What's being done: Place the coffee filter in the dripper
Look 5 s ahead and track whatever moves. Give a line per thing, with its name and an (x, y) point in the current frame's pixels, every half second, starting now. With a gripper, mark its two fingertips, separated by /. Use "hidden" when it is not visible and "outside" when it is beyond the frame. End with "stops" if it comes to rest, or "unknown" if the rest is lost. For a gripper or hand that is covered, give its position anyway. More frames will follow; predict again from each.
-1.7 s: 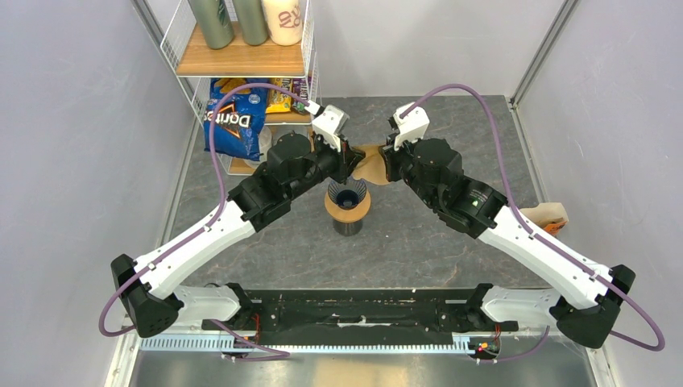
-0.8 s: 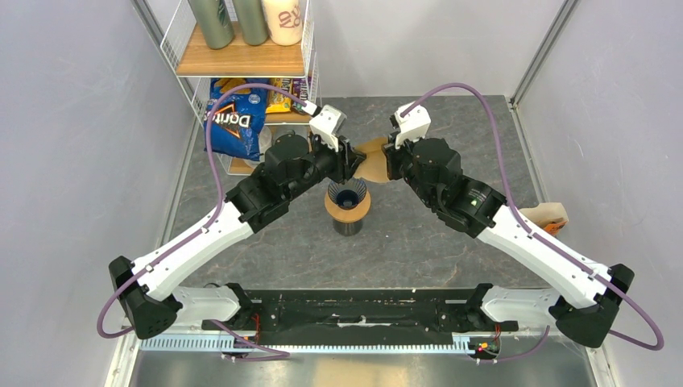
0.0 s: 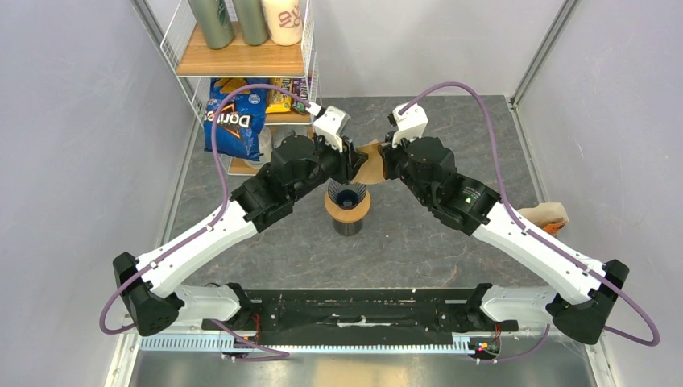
robot's left gripper: (360, 151)/(367, 155) (353, 153)/(365, 159) (361, 157)/(361, 157) (366, 159)/(366, 159) (367, 161)/(367, 161) (364, 162)/(364, 162) (363, 164)/(363, 164) (353, 159)/(370, 168) (353, 155)/(361, 158) (358, 161)/(358, 161) (359, 163)/(359, 163)
robot's right gripper: (380, 146)/(380, 146) (384, 143)/(384, 143) (370, 154)/(393, 140) (373, 160)/(388, 141) (380, 150)/(394, 135) (381, 154)/(394, 139) (386, 156)/(389, 152) (389, 153)/(389, 153) (388, 149)/(388, 149) (379, 156)/(398, 148) (383, 158)/(383, 158)

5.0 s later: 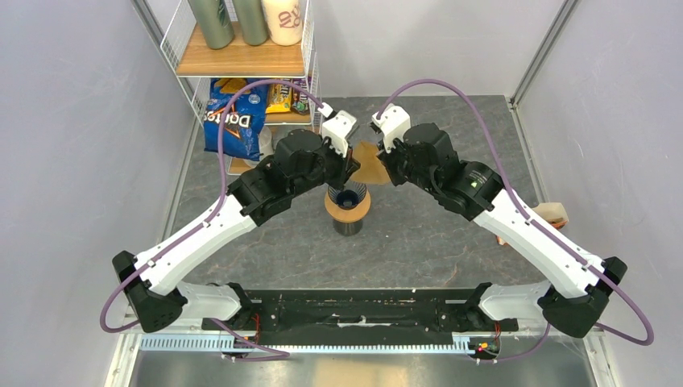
brown paper coffee filter: (370, 164) (385, 165) (371, 185) (371, 185) (371, 185) (370, 185) (368, 186) (368, 192) (368, 196) (368, 199) (368, 205)
robot's left gripper: (359, 164)/(359, 164) (313, 139)/(334, 167) (329, 168)/(338, 202) (346, 175)/(349, 202) (351, 186)/(351, 189) (345, 168)/(351, 205) (354, 176)/(358, 205) (355, 181)/(358, 198) (354, 193)/(354, 193) (356, 204)/(356, 204) (356, 214)/(356, 214)
robot's right gripper: (383, 159)/(383, 159) (391, 159)/(391, 159) (366, 190)/(366, 190) (364, 194)/(364, 194) (364, 192)/(364, 192) (364, 192)/(364, 192) (364, 193)/(364, 193) (364, 192)/(364, 192) (365, 198)/(370, 192) (372, 203)/(377, 190) (375, 201)/(375, 201)

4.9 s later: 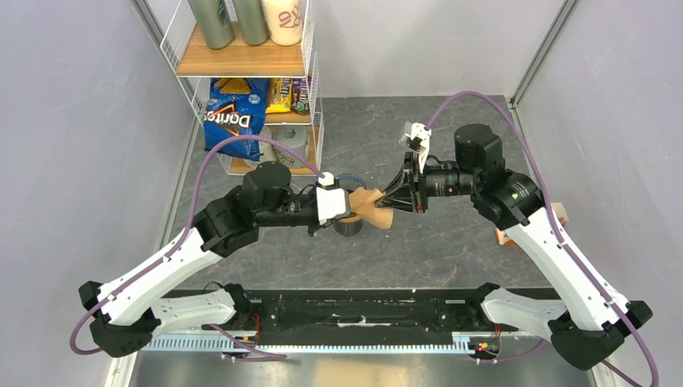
brown paper coffee filter: (369, 207) (360, 190) (352, 178) (346, 184) (348, 185) (348, 185) (348, 187) (354, 195) stops
robot's left gripper: (356, 213)/(356, 213) (328, 189)/(339, 219) (296, 191)/(315, 214) (293, 195)/(313, 218) (287, 202)/(307, 223) (269, 213)/(291, 219) (262, 208)/(285, 210) (257, 204)/(280, 204) (256, 202)/(279, 200) stops
robot's right gripper: (375, 202)/(376, 200) (372, 185)/(372, 185) (364, 177)/(364, 177) (353, 185)/(369, 180) (366, 165)/(376, 152) (356, 169)/(357, 167) (347, 185)/(347, 185) (352, 206)/(352, 206) stops

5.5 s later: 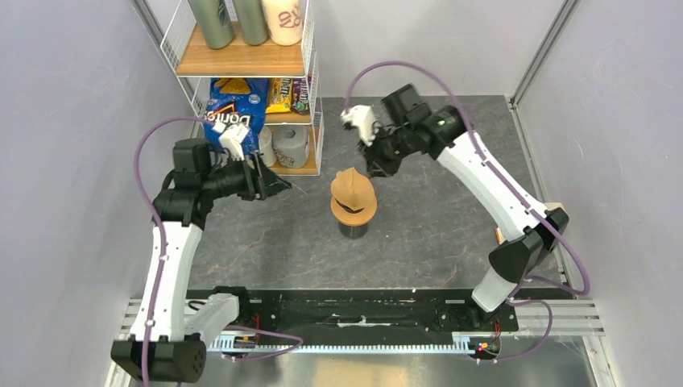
robot's left gripper: (278, 184)/(291, 185) (318, 184)/(323, 185) (326, 186)/(330, 186) (327, 187)/(331, 187) (331, 188)/(332, 189) (334, 190)/(334, 190) (332, 191)/(336, 192) (327, 186)/(341, 189) (306, 169)/(325, 177) (251, 168)/(277, 171) (232, 202)/(261, 206)
robot's right gripper: (367, 175)/(368, 173) (370, 174)/(373, 171) (368, 178)/(371, 176) (369, 181)/(370, 180) (370, 183)/(370, 183) (370, 184)/(370, 184) (368, 185)/(370, 183) (365, 185)/(375, 175) (372, 170)/(389, 152) (433, 161)/(461, 153) (441, 190)/(470, 185)

